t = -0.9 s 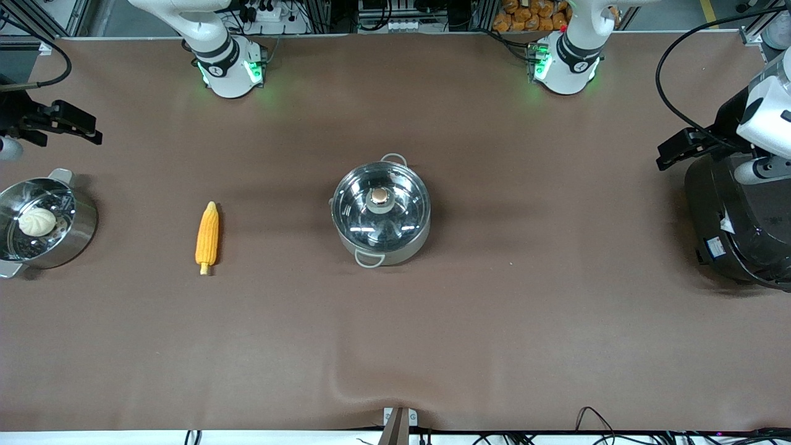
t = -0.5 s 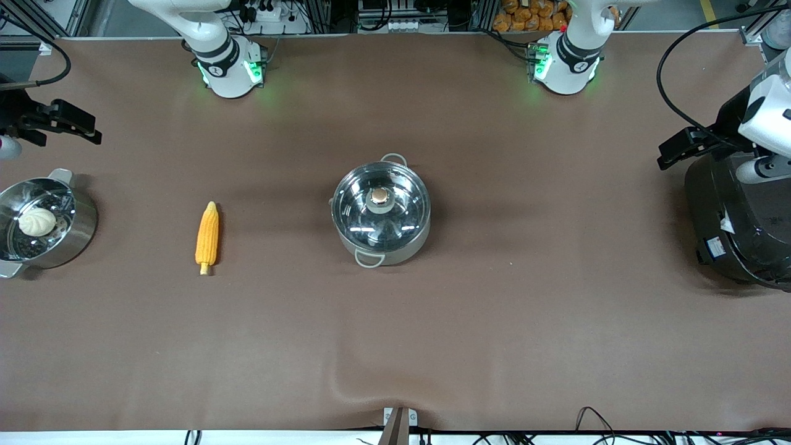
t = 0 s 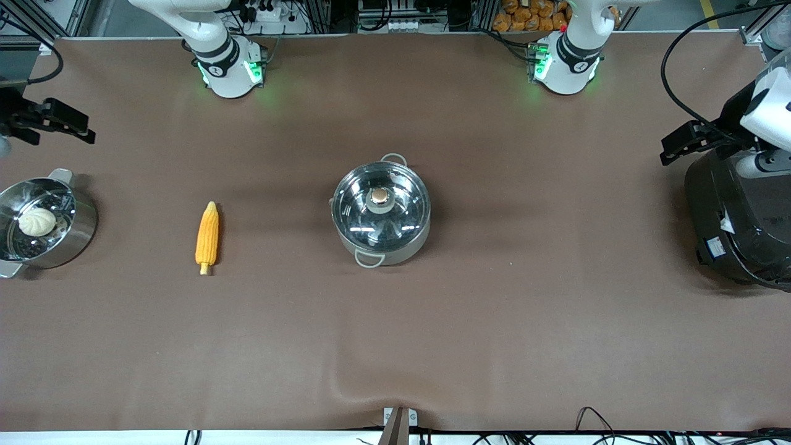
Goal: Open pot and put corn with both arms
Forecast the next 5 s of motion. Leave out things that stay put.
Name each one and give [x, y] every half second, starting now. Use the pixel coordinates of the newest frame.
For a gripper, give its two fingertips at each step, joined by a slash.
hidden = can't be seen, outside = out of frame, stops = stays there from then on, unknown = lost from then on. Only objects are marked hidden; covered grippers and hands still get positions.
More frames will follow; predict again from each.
yellow corn cob: [208, 237] [208, 237] [208, 237] [208, 237] [208, 237] [208, 237] [208, 237] [207, 238] [204, 239] [204, 235] [242, 226]
glass pot lid with knob: [381, 205] [381, 205] [381, 205] [381, 205] [381, 205] [381, 205] [381, 205] [381, 205] [397, 206] [455, 211] [537, 230]
robot's left gripper: [664, 161]/[716, 156] [641, 158]/[693, 156] [541, 166]/[589, 160] [417, 177]/[459, 167] [373, 188]/[409, 175] [366, 197]/[400, 185] [365, 201]/[398, 190] [370, 203]/[391, 196] [370, 203]/[388, 197] [414, 194]/[435, 187] [535, 229]/[557, 225]
robot's right gripper: [40, 140]/[91, 139] [23, 138]/[76, 138] [20, 145]/[73, 145] [66, 179]/[114, 177] [125, 216]/[165, 214] [164, 230]/[198, 229] [179, 235]/[211, 234] [186, 237]/[216, 236] [195, 238]/[210, 237] [193, 234]/[205, 232] [226, 227]/[240, 226]

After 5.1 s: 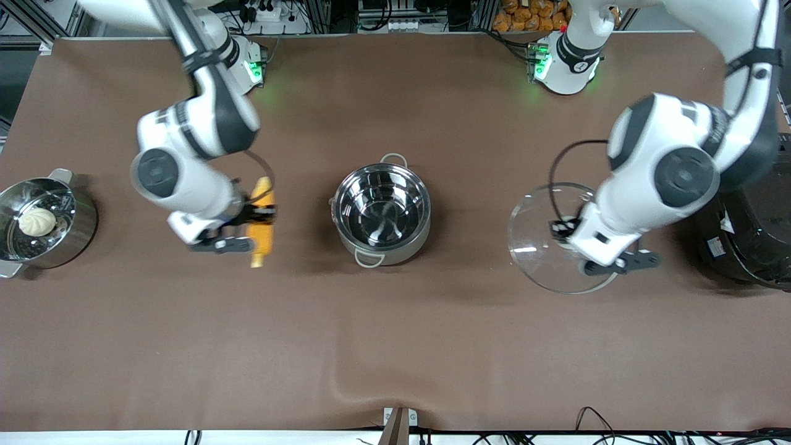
yellow corn cob: [261, 222] [346, 203] [376, 204] [378, 208] [377, 214] stops
robot's left gripper: [561, 237]/[583, 233] [569, 244]/[588, 241] [561, 238]/[578, 236] [556, 236]/[573, 234] [554, 237]/[573, 234] [566, 244]/[601, 239] [631, 229]/[676, 220] [660, 191]/[712, 181] [666, 166]/[718, 156] [666, 158]/[719, 149] [663, 155]/[717, 149]
robot's right gripper: [256, 221]/[270, 221] [345, 199]/[359, 201] [370, 199]/[383, 201] [371, 201]/[385, 202] [369, 205]/[382, 207] [364, 206]/[388, 208] [352, 208]/[388, 211] [239, 236]/[280, 236] [106, 214]/[151, 209] [58, 169]/[106, 166] [41, 163]/[91, 162]

